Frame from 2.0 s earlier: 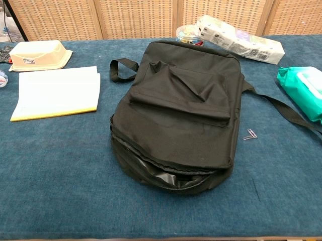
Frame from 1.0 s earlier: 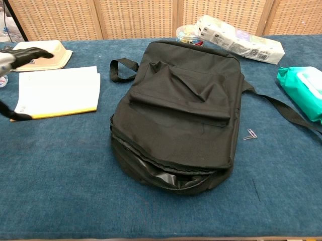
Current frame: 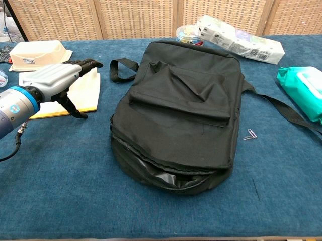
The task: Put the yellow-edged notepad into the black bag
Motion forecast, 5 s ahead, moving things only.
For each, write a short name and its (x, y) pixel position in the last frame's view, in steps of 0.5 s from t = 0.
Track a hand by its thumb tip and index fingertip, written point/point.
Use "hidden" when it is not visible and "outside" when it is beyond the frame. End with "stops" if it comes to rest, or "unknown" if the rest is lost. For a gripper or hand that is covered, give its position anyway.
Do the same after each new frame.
yellow-edged notepad: (57, 93) (54, 92) (46, 88) (36, 84) (34, 82) (31, 78) (29, 78) (35, 52) (38, 5) (37, 1) (41, 6)
left robot hand: (87, 116)/(103, 66) (90, 109)/(103, 69) (82, 104)/(95, 70) (68, 101)/(79, 66) (54, 98)/(66, 64) (50, 91)/(61, 67) (47, 80)/(51, 62) (43, 42)/(46, 21) (18, 0)/(24, 0) outside (21, 0)/(29, 0)
right robot hand: outside outside outside outside outside outside outside outside (321, 123)/(290, 63) (247, 167)/(204, 107) (215, 171)/(182, 116)

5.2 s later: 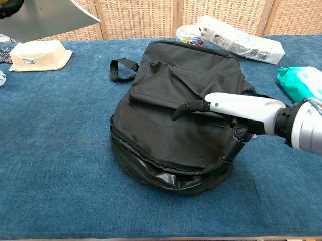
yellow-edged notepad: (43, 8) (44, 11) (43, 12) (42, 13) (48, 20) (70, 38) (129, 85) (176, 130) (185, 150) (181, 149) (176, 132)
black backpack: (177, 116) (177, 116) (177, 116) (178, 117) (179, 117) (180, 115) (180, 115) (180, 114) (179, 111) stops
left robot hand: (21, 0)/(29, 0) (25, 0)/(33, 0) (24, 0)/(32, 0) (22, 0)/(31, 0) (24, 1)/(38, 0) (42, 24)/(59, 15) (89, 71)/(108, 71) (140, 121)/(160, 121) (178, 172)/(197, 168) (179, 177)/(196, 178) (176, 159)/(192, 158)
right robot hand: (202, 172)/(173, 119) (186, 179)/(160, 131) (183, 161)/(172, 140) (186, 133)/(177, 124) (196, 95)/(187, 85) (209, 61)/(200, 52) (202, 50)/(192, 41) (194, 45)/(184, 37) (193, 41)/(181, 33) (199, 36)/(187, 27) (198, 41)/(184, 33)

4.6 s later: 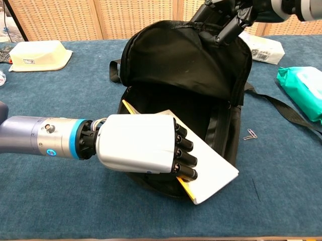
yellow-edged notepad: (180, 148) (175, 128) (176, 116) (172, 104) (172, 102) (174, 108) (175, 112) (175, 113) (175, 113) hidden hidden
black backpack: (181, 107) (181, 111) (179, 112) (179, 108) (179, 109) (179, 112) (178, 115) (178, 116) (180, 115) (178, 116) (177, 116)
left robot hand: (177, 176)/(194, 178) (176, 155)/(192, 153) (181, 141)/(197, 140) (178, 126)/(195, 124) (172, 119)/(190, 118) (159, 127)/(191, 115) (136, 115)/(174, 81) (106, 82)/(137, 30) (57, 51)/(79, 0) outside outside
right robot hand: (200, 35)/(188, 26) (197, 43)/(183, 35) (189, 50)/(174, 41) (184, 57)/(170, 46) (184, 57)/(170, 48) (191, 54)/(179, 45) (200, 73)/(179, 48) (218, 91)/(189, 49) (244, 92)/(219, 50) (263, 124)/(225, 76) (304, 118)/(257, 61)

